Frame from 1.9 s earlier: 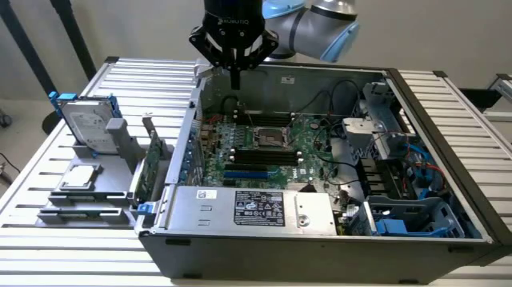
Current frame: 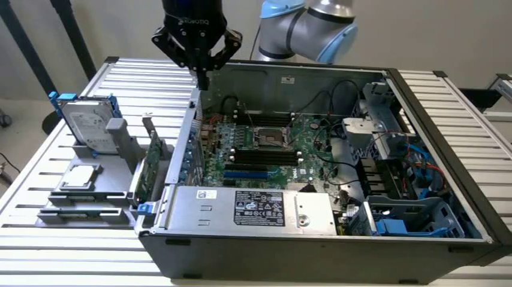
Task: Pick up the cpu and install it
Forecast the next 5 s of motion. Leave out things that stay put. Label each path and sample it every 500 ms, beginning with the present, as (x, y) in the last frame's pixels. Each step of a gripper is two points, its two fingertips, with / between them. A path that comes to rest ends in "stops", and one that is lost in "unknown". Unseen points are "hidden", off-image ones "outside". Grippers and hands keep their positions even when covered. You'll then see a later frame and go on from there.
gripper: (205, 86)/(205, 86) (192, 88)/(191, 88) (178, 90)/(177, 90) (164, 92)/(163, 92) (150, 93)/(150, 93) (136, 95)/(135, 95) (122, 97)/(122, 97) (108, 99)/(108, 99) (94, 101)/(94, 101) (81, 102)/(80, 102) (67, 104)/(66, 104)

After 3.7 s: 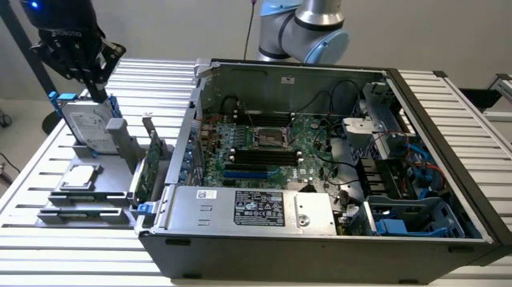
gripper: (103, 100)/(102, 100) (89, 101)/(88, 101) (75, 103)/(75, 103) (62, 105)/(61, 105) (54, 107)/(54, 107) (54, 109)/(54, 109) stops

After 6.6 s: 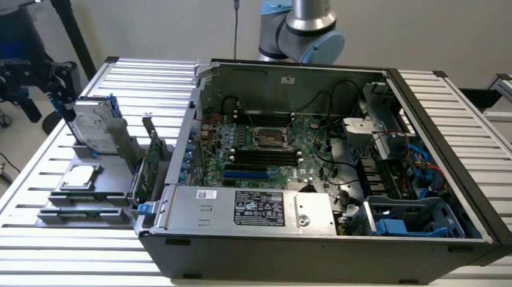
gripper: (73, 119)/(41, 120) (76, 123)/(41, 124) (77, 128)/(43, 129) (77, 134)/(43, 135) (76, 140)/(42, 141) (76, 146)/(43, 147) (78, 149)/(45, 150) (79, 154)/(47, 155) (81, 158)/(49, 159) (83, 161)/(51, 162) (84, 162)/(53, 163)

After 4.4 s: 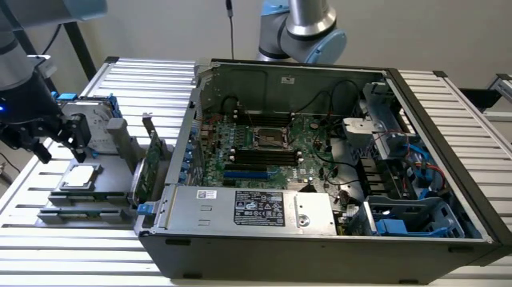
gripper: (82, 160)/(50, 161) (84, 162)/(53, 163) (86, 163)/(55, 164) (87, 166)/(56, 167) (89, 169)/(58, 169) (90, 171)/(60, 172) (90, 172)/(61, 173) stops

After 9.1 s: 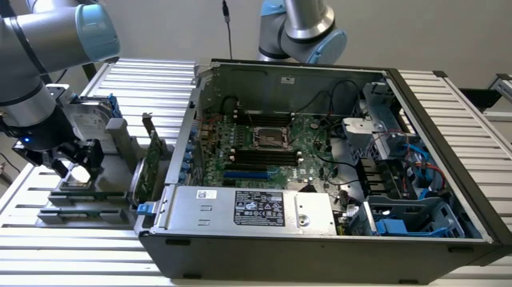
silver CPU chip: (79, 176) (79, 176) (79, 176) (79, 176) (79, 175) (79, 175) (79, 175) (77, 172) (73, 167) (68, 159) (62, 151)
gripper: (95, 177)/(67, 176) (95, 177)/(67, 176) (95, 177)/(67, 176) (95, 177)/(67, 176) (93, 177)/(69, 177) (92, 177)/(70, 177) (91, 176)/(69, 176) (90, 174)/(67, 173) (86, 168)/(63, 168) (82, 161)/(58, 160) (77, 153)/(53, 152)

